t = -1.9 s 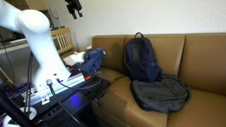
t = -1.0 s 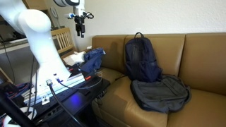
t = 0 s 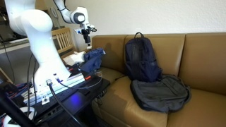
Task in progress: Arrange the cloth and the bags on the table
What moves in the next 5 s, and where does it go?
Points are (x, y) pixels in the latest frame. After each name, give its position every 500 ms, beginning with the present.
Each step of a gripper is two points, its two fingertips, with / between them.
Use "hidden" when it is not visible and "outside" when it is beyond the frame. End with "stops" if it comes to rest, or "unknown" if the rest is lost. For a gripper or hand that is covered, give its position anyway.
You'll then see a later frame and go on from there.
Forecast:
blue jeans: (93, 60) (93, 60) (93, 60) (93, 60) (93, 60) (93, 60) (99, 54) (106, 46) (115, 40) (125, 35) (135, 31)
gripper: (89, 46)/(86, 43) (91, 49)/(88, 47) (92, 50)/(90, 46) (95, 53)/(93, 49) (97, 54)/(96, 51) (97, 52)/(97, 50) (104, 34)/(104, 34) (106, 20)/(106, 19) (115, 11)/(114, 10) outside outside

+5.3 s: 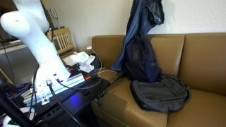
blue jeans: (140, 29) (154, 29) (162, 29) (180, 40) (181, 45) (178, 50) (174, 61) (170, 75) (167, 81) stops
gripper: outside outside outside outside outside (219, 4)/outside (197, 26)/(208, 13) (201, 28)/(220, 15) (180, 32)/(194, 23) (166, 29)/(178, 21) (151, 31)/(162, 27)

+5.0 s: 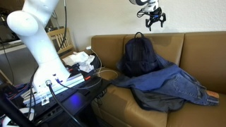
navy backpack: (142, 60) (142, 60) (142, 60) (142, 60) (142, 60) (142, 60) (138, 58) (130, 52) (122, 46) (115, 54) (105, 57)
gripper: (151, 31)/(162, 27) (143, 25)/(152, 22) (137, 29)/(145, 26) (137, 36)/(143, 31) (140, 38)/(144, 32) (141, 36)/(143, 33) (137, 34)/(138, 33) (128, 26)/(129, 25) (117, 22)/(118, 22) (111, 35)/(111, 35) (94, 40)/(94, 40)

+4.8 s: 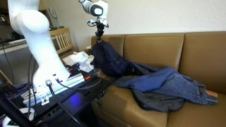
navy backpack: (110, 60) (98, 54) (95, 53) (97, 55) (97, 56) (98, 55) (98, 56) stops
gripper: (99, 40)/(99, 40) (87, 36)/(87, 36) (91, 30)/(91, 29) (92, 36)/(93, 36) (95, 37)/(95, 37) (97, 38)/(97, 38) (98, 40)/(98, 38) (98, 42)/(100, 41) (98, 43)/(100, 42) (99, 35)/(101, 33) (99, 18)/(103, 16)

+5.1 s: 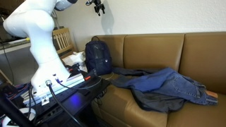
gripper: (100, 16)/(104, 14) (111, 4)/(117, 2) (119, 3)/(127, 1) (124, 8)/(133, 6) (142, 22)/(153, 20) (145, 38)/(156, 38) (152, 47)/(162, 46) (159, 65)/(169, 67) (158, 65)/(167, 66) (153, 70)/(162, 73) (151, 75)/(159, 78)

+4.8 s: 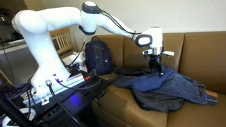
blue jeans: (165, 84) (165, 84) (165, 84) (165, 84) (166, 84) (168, 81) (167, 76) (162, 70) (148, 62) (138, 54) (129, 48)
gripper: (153, 74)/(161, 77) (151, 75)/(159, 78) (141, 76)/(148, 80) (146, 86)/(151, 89) (151, 87)/(151, 88) (161, 68)/(161, 68) (167, 45)/(168, 45) (154, 42)/(155, 42) (139, 31)/(140, 32) (134, 31)/(135, 32) (123, 13)/(123, 14)

